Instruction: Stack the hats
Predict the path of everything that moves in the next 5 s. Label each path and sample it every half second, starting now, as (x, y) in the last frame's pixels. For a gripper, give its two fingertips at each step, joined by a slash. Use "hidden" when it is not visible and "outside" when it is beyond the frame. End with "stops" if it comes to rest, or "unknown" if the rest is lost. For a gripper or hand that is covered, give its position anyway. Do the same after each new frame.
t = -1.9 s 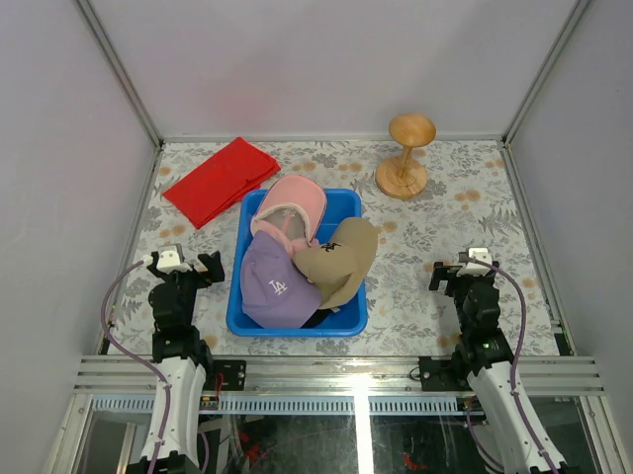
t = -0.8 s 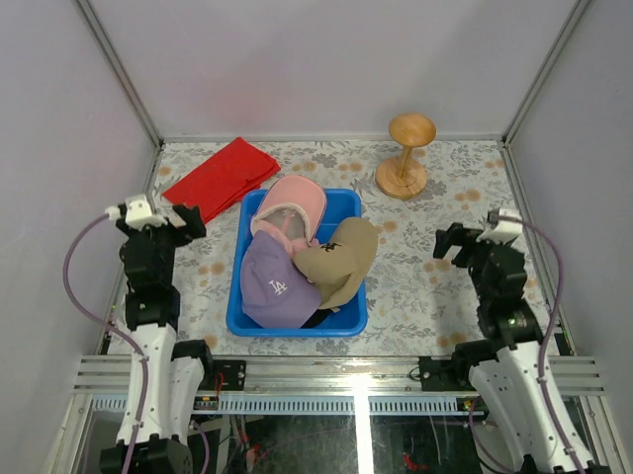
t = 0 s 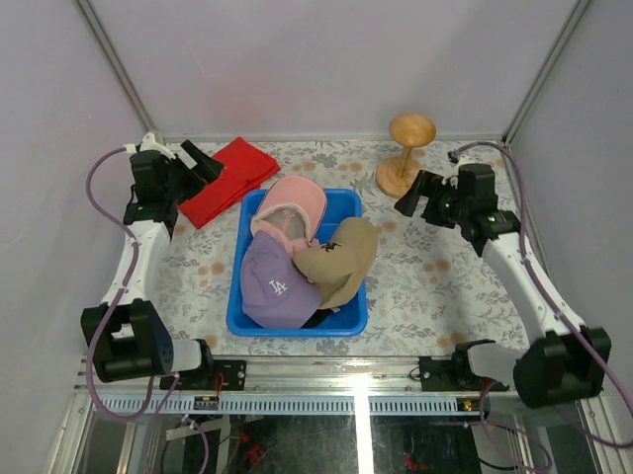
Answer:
blue plastic bin: (298, 263) (298, 263) (299, 260) (305, 243) (315, 204) (320, 185) (320, 185) (319, 182) (310, 169) (302, 161) (301, 161)
pink cap: (289, 214) (289, 214) (288, 212) (284, 201) (292, 164) (297, 146) (298, 145) (296, 143) (290, 131) (292, 123) (292, 123)
purple LA cap: (276, 284) (276, 284) (278, 282) (286, 270) (300, 225) (305, 201) (305, 200) (302, 198) (290, 184) (284, 173) (284, 172)
tan cap: (338, 263) (338, 263) (338, 260) (338, 246) (347, 199) (352, 177) (353, 177) (351, 174) (342, 163) (338, 160) (337, 161)
black cap: (315, 301) (315, 301) (315, 301) hidden (342, 208) (342, 208) (342, 208) (342, 208) hidden (319, 186) (319, 187)
robot's left gripper: (198, 181)/(221, 163) (203, 222)/(227, 201) (212, 260)/(236, 243) (244, 256)/(248, 254) (257, 205)/(261, 204) (260, 172)/(276, 165) (236, 167)/(259, 155) (257, 236)/(263, 233) (263, 234)/(271, 229) (273, 228)/(280, 224) (233, 217)/(239, 212)
robot's right gripper: (395, 205)/(422, 213) (346, 202)/(372, 203) (354, 206)/(384, 206) (368, 237)/(399, 238) (373, 246)/(404, 247) (376, 245)/(408, 246) (372, 256)/(382, 257) (336, 252)/(340, 252) (302, 228)/(305, 228) (347, 207)/(356, 206) (383, 210)/(394, 209)

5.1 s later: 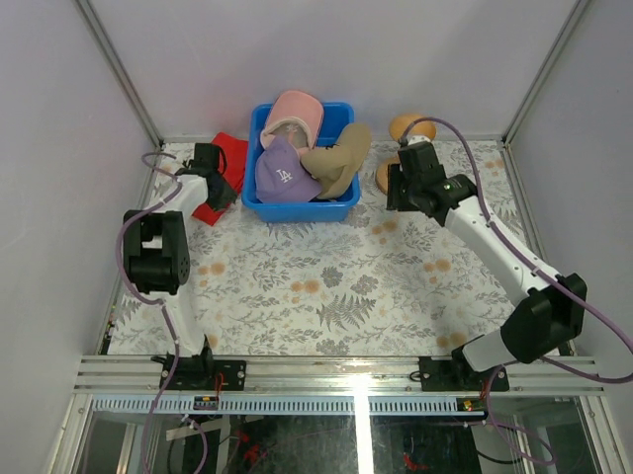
pink cap: (292, 123) (292, 125) (292, 125) (292, 125) (292, 125) (292, 125) (292, 125) (292, 125) (292, 125) (292, 125) (311, 126)
wooden hat stand: (405, 157) (405, 157) (405, 157) (405, 157) (405, 157) (405, 157) (400, 166) (386, 195) (382, 200) stops
robot's left gripper: (225, 206)/(231, 201) (215, 182)/(230, 170) (259, 200)/(271, 194) (251, 203)/(263, 196) (248, 208)/(261, 201) (245, 209)/(258, 202) (241, 210)/(255, 203) (246, 227)/(259, 220) (250, 220)/(265, 206) (249, 216)/(261, 200) (254, 202)/(258, 197)
robot's right gripper: (389, 201)/(404, 201) (410, 165)/(440, 170) (432, 102)/(458, 114) (443, 132)/(455, 152) (433, 133)/(437, 152) (413, 134)/(413, 151) (385, 151)/(385, 167) (385, 190)/(388, 206) (389, 185)/(395, 198) (389, 192)/(395, 206) (389, 194)/(396, 208)

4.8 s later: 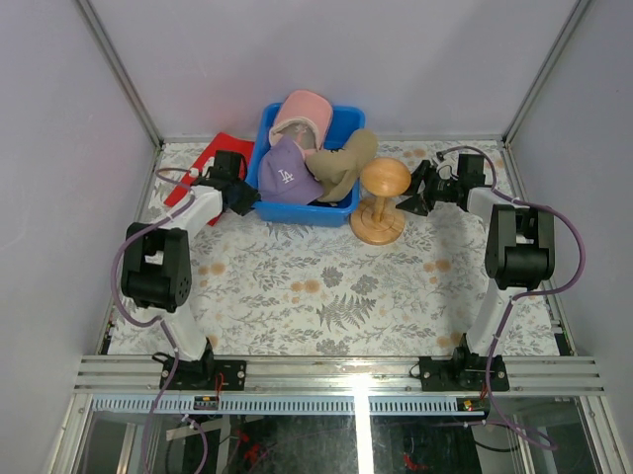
blue plastic bin: (308, 165) (318, 167) (320, 167) (319, 169) (318, 171) (339, 164) (346, 161) (347, 160) (365, 155) (376, 151) (374, 149)
pink cap: (301, 124) (326, 127) (338, 132) (339, 134) (340, 136) (369, 138) (380, 139) (380, 139) (402, 138) (415, 140) (413, 137)
purple LA cap: (287, 174) (293, 172) (292, 169) (291, 171) (291, 172) (312, 159) (319, 154) (320, 153) (341, 145) (355, 139) (354, 136)
tan cap: (342, 166) (348, 177) (342, 184) (341, 187) (340, 189) (345, 183) (347, 181) (348, 180) (362, 174) (369, 169) (368, 166)
black cap: (323, 192) (321, 196) (311, 199) (310, 201) (310, 202) (315, 188) (318, 183) (318, 182) (337, 172) (348, 165) (347, 162)
wooden hat stand: (381, 201) (381, 201) (381, 201) (381, 201) (379, 203) (372, 223) (369, 232) stops
robot's left gripper: (254, 205)/(257, 201) (248, 193)/(254, 189) (237, 178)/(248, 172) (236, 198)/(236, 198) (261, 218)/(261, 218) (269, 169)/(269, 169) (257, 170)/(259, 167) (289, 216)/(289, 216) (311, 201)/(311, 201) (299, 178)/(299, 178) (302, 182)/(302, 182)
robot's right gripper: (389, 192)/(395, 206) (389, 196)/(396, 210) (391, 191)/(400, 205) (380, 196)/(387, 207) (372, 199)/(378, 209) (364, 220)/(371, 231) (360, 227)/(370, 237) (370, 219)/(374, 222) (380, 200)/(395, 209) (392, 182)/(403, 190) (383, 172)/(392, 183)

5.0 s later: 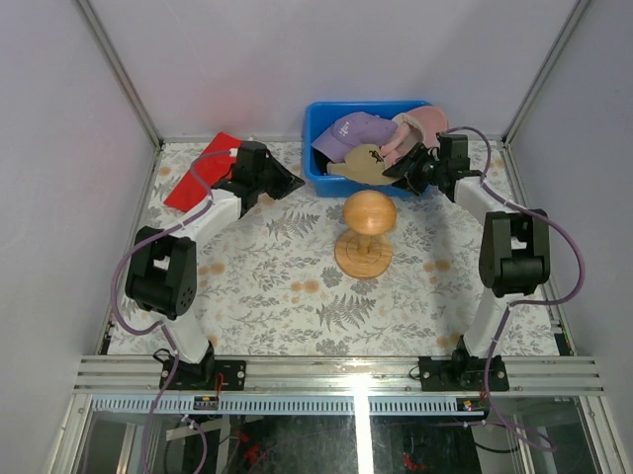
tan cap: (368, 166) (365, 162) (364, 145) (363, 127) (362, 180) (368, 211) (371, 224) (370, 233) (362, 234) stops
robot's left gripper: (302, 181)/(302, 181) (294, 188)/(295, 188) (294, 194)/(294, 193) (271, 199)/(278, 191) (266, 208)/(274, 195) (280, 219)/(287, 208) (303, 224)/(310, 212) (308, 222)/(315, 210) (310, 232)/(318, 220) (298, 211)/(306, 200) (304, 209)/(313, 200)
robot's right gripper: (384, 172)/(393, 183) (374, 151)/(381, 164) (383, 155)/(383, 155) (387, 121)/(387, 121) (390, 187)/(390, 187) (396, 223)/(396, 223) (405, 242)/(407, 244) (405, 249)/(419, 261) (416, 252)/(436, 263) (425, 243)/(448, 253) (426, 240)/(449, 250)

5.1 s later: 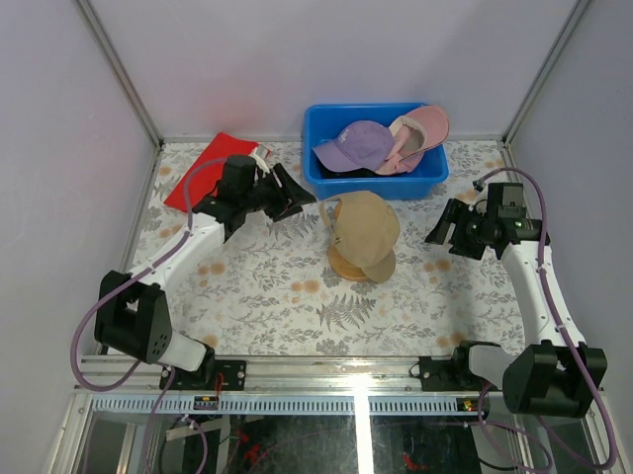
pink cap: (412, 139) (412, 139) (412, 139) (412, 139) (411, 139) (412, 130) (415, 102) (376, 107) (346, 123) (345, 131) (337, 118)
robot's left gripper: (305, 207)/(315, 198) (317, 206)/(327, 199) (320, 211)/(323, 209) (311, 231)/(315, 229) (303, 225)/(314, 218) (297, 212)/(311, 200) (278, 177)/(287, 159) (324, 102)/(314, 72) (333, 109)/(321, 79) (329, 111)/(324, 97) (329, 111)/(329, 111)
robot's right gripper: (426, 239)/(449, 249) (427, 225)/(449, 235) (428, 152)/(448, 165) (428, 137)/(446, 149) (428, 126)/(441, 135) (436, 130)/(436, 130) (450, 89)/(450, 89) (407, 88)/(407, 88) (373, 104)/(373, 104) (369, 126)/(369, 126) (363, 140)/(378, 127)

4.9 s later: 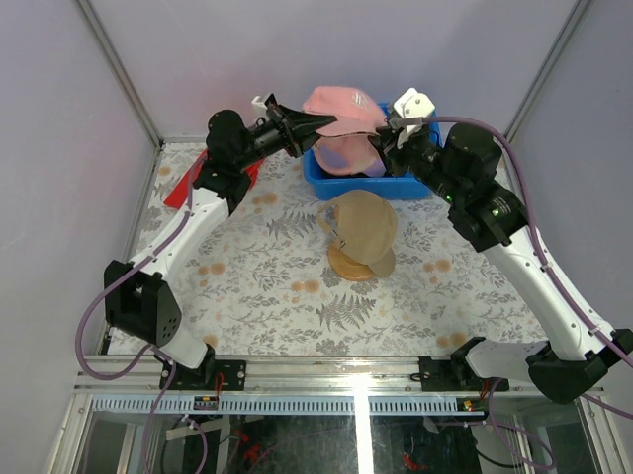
pink cap: (344, 129) (309, 80) (300, 69) (298, 71) (300, 74) (304, 79) (304, 81) (303, 82) (309, 95) (352, 110) (357, 119)
robot's left gripper: (331, 114)/(331, 114) (303, 89)/(303, 89) (292, 87)/(292, 87) (292, 94)/(292, 94) (290, 91)/(290, 91) (303, 101)/(303, 101) (301, 102)/(301, 102) (299, 102)/(299, 102) (297, 114)/(293, 109) (287, 173)/(291, 163) (293, 201)/(302, 192)
robot's right gripper: (368, 136)/(375, 129) (354, 135)/(376, 128) (353, 111)/(350, 128) (359, 96)/(349, 112) (357, 101)/(346, 121) (338, 104)/(333, 117) (338, 106)/(334, 116) (340, 107)/(336, 116) (342, 121)/(342, 122) (386, 131)/(385, 132) (397, 143)/(397, 143)

